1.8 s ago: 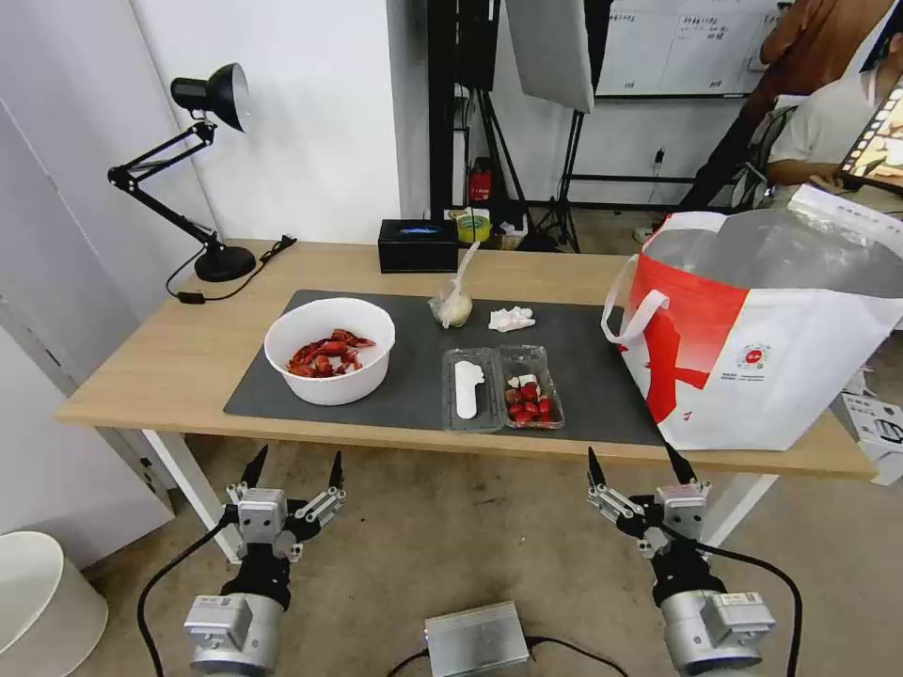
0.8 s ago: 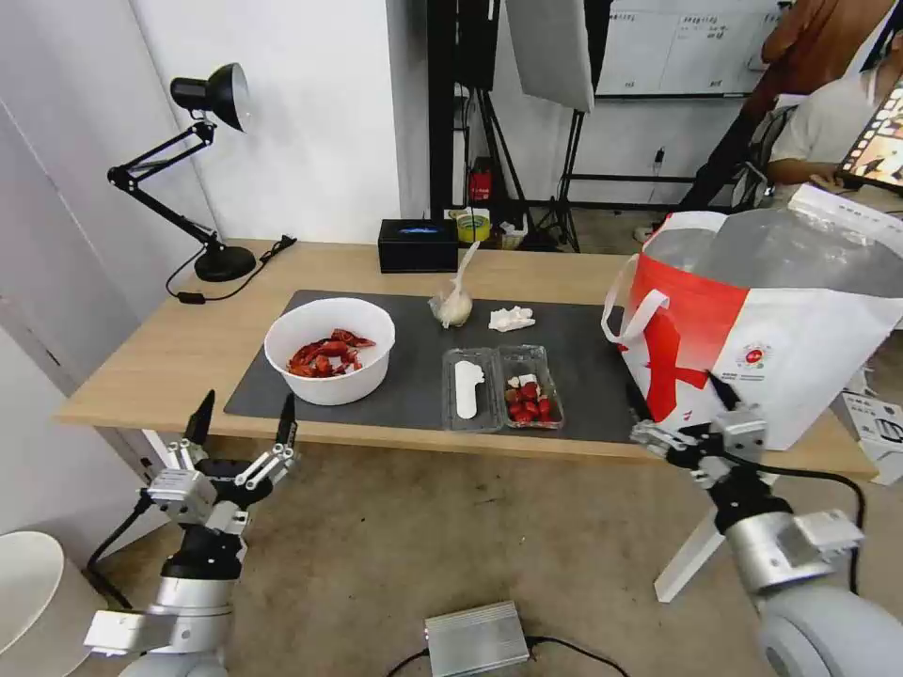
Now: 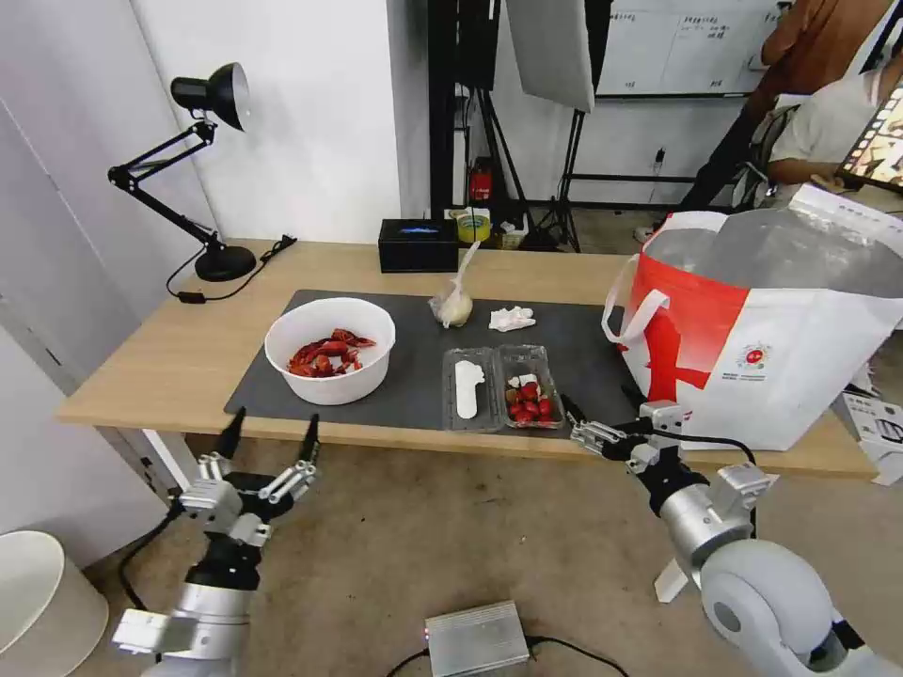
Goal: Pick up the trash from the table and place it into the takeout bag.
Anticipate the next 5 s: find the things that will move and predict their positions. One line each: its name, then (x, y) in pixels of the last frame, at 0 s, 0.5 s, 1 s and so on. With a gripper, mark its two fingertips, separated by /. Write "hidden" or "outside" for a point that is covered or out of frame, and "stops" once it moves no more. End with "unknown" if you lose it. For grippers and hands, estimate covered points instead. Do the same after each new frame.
robot's left gripper: (242, 414)/(317, 419) (304, 427)/(369, 436) (379, 440)/(433, 452) (394, 418)/(441, 417) (400, 417)/(450, 418) (426, 418)/(478, 423) (435, 421)/(486, 426) (445, 426)/(496, 430) (457, 420)/(509, 423) stops
robot's right gripper: (624, 390)/(564, 399) (615, 378)/(557, 406) (624, 383)/(565, 410) (622, 376)/(564, 405) (639, 360)/(578, 390) (649, 358)/(588, 387) (650, 356)/(590, 383) (653, 359)/(594, 385) (661, 367)/(602, 390) (657, 399)/(603, 414) (639, 411)/(587, 421)

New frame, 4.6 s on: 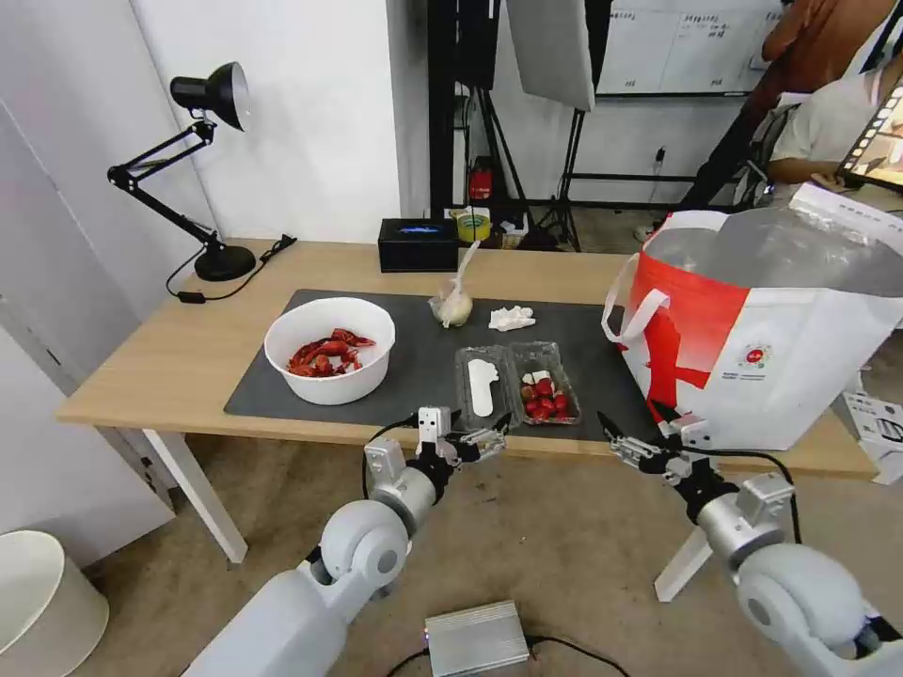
robot's left gripper: (459, 413)/(510, 415) (455, 418)/(506, 420) (454, 416)/(504, 417) (452, 415)/(502, 415) (461, 420)/(508, 416) (471, 422)/(518, 417) (449, 406)/(494, 397) (438, 412)/(484, 404) (445, 414)/(492, 408) (457, 412)/(504, 405) (465, 405)/(511, 396)
robot's right gripper: (654, 404)/(601, 417) (619, 407)/(569, 416) (595, 413)/(551, 412) (578, 415)/(537, 409) (573, 414)/(533, 408) stops

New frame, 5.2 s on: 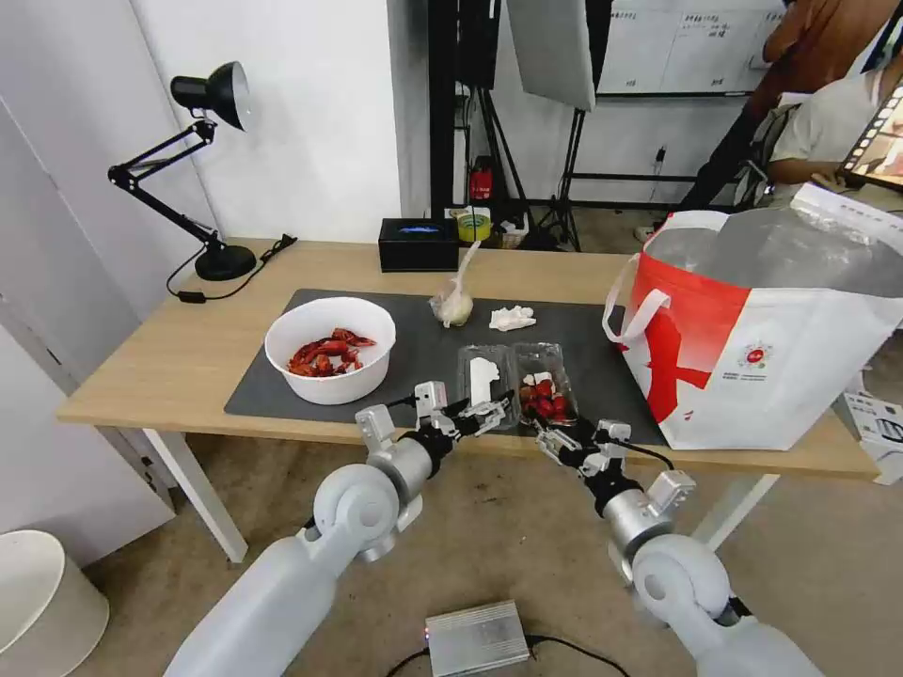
robot's left gripper: (467, 403)/(513, 393) (444, 409)/(493, 406) (447, 413)/(497, 418) (459, 414)/(509, 423) (451, 407)/(501, 415) (430, 413)/(480, 433) (439, 396)/(487, 426) (446, 395)/(491, 431) (454, 392)/(497, 431) (453, 382)/(493, 423) (444, 375)/(480, 419)

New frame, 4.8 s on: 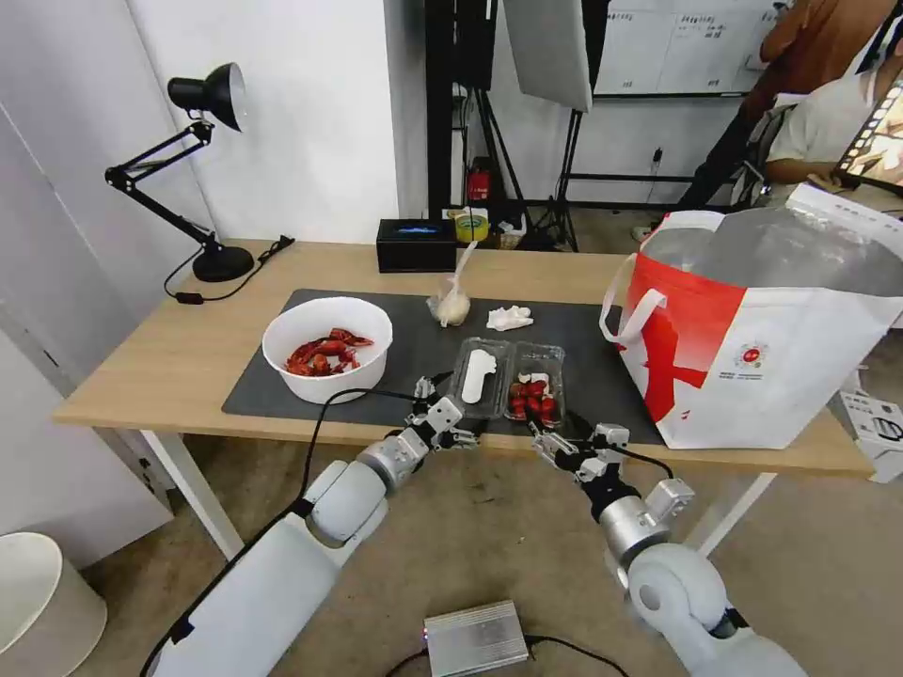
clear plastic clamshell box with cherry tomatoes: (508, 381) (505, 378) (508, 373) (510, 370) (514, 367) (516, 367) (522, 366) (529, 369) (536, 375) stops
robot's left gripper: (446, 376)/(483, 419) (445, 366)/(477, 413) (433, 350)/(464, 395) (439, 351)/(469, 397) (446, 345)/(474, 392) (454, 346)/(479, 394) (462, 336)/(483, 385) (478, 328)/(498, 378) (486, 321)/(504, 371) (503, 321)/(518, 372) (521, 330)/(532, 383)
robot's right gripper: (568, 415)/(526, 412) (567, 416)/(526, 413) (567, 417)/(525, 414) (565, 418)/(523, 416) (564, 418)/(522, 416) (572, 415)/(530, 413) (576, 412)/(534, 409) (586, 411)/(546, 404) (586, 409)/(548, 399) (587, 409)/(552, 393) (574, 405)/(543, 385)

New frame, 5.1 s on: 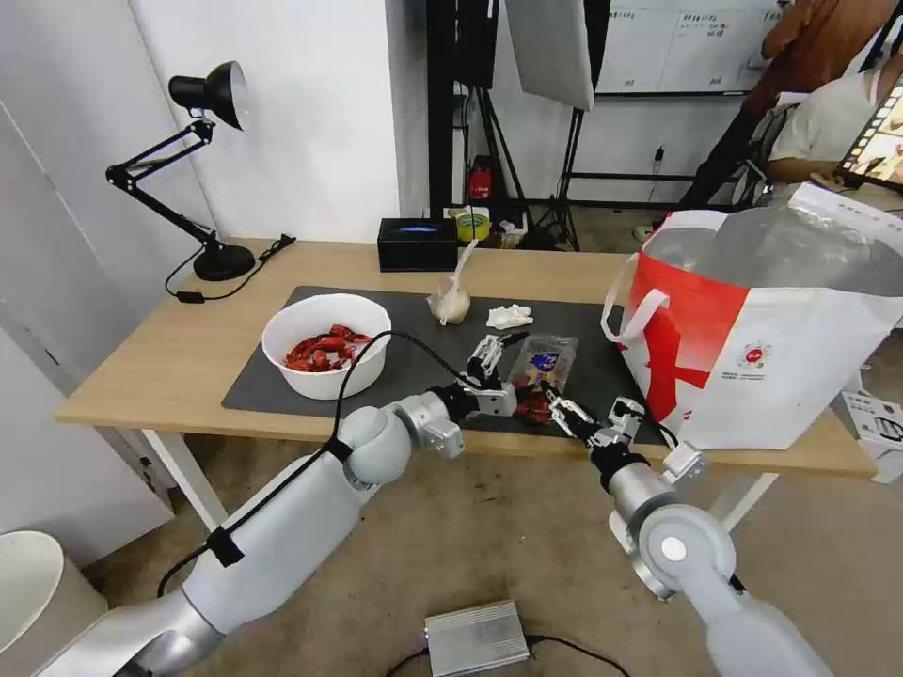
robot's left gripper: (523, 333)/(533, 386) (526, 341)/(531, 394) (532, 351)/(534, 403) (534, 352)/(537, 405) (535, 355)/(539, 409) (539, 356)/(543, 409) (541, 360)/(545, 413) (543, 361)/(547, 413) (544, 361)/(549, 414) (539, 354)/(545, 407) (519, 351)/(526, 403)
robot's right gripper: (573, 406)/(542, 385) (570, 405)/(542, 381) (572, 404)/(544, 380) (559, 393)/(540, 376) (561, 403)/(540, 385) (564, 400)/(537, 375) (560, 399)/(534, 372) (551, 398)/(532, 378) (542, 389)/(540, 387) (542, 383)/(542, 383) (546, 372)/(545, 371)

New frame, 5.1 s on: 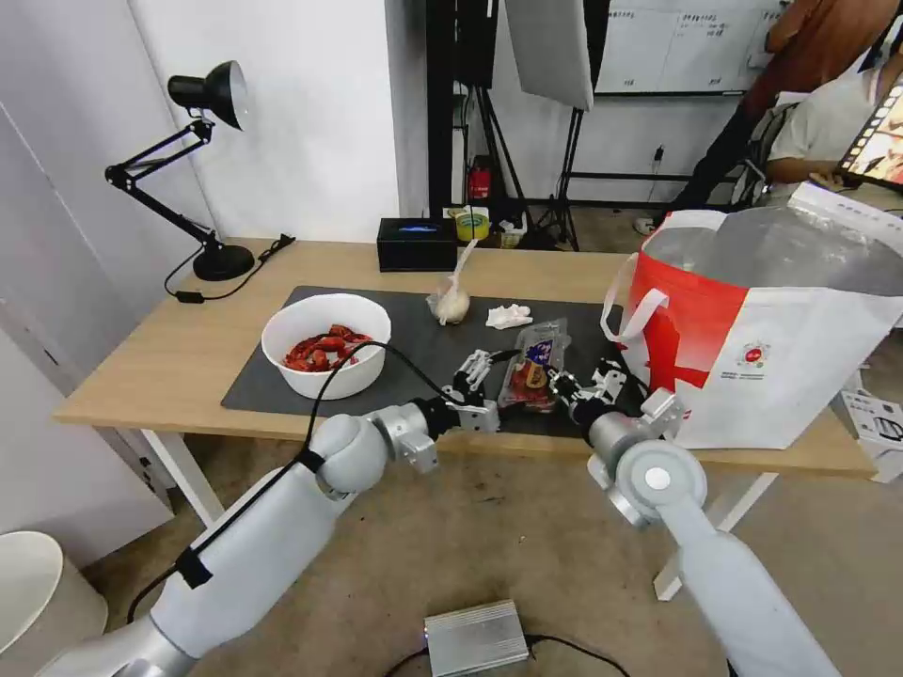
clear plastic clamshell box with cherry tomatoes: (535, 367) (532, 354) (539, 319) (552, 270) (566, 221) (653, 173) (732, 169) (782, 193) (791, 220) (778, 241) hidden
robot's left gripper: (511, 351)/(519, 403) (484, 344)/(494, 396) (444, 344)/(457, 394) (428, 346)/(442, 395) (429, 346)/(444, 394) (431, 340)/(446, 389) (435, 338)/(450, 387) (436, 340)/(451, 389) (437, 342)/(452, 391) (434, 337)/(450, 387) (433, 333)/(451, 382)
robot's right gripper: (545, 367)/(544, 367) (542, 358)/(542, 357) (534, 340)/(533, 339) (540, 289)/(539, 288) (579, 228)/(578, 227) (669, 180)/(669, 180) (749, 177)/(748, 177) (810, 192)/(810, 191) (812, 229)/(812, 228) (801, 236)/(800, 235) (803, 251)/(794, 230)

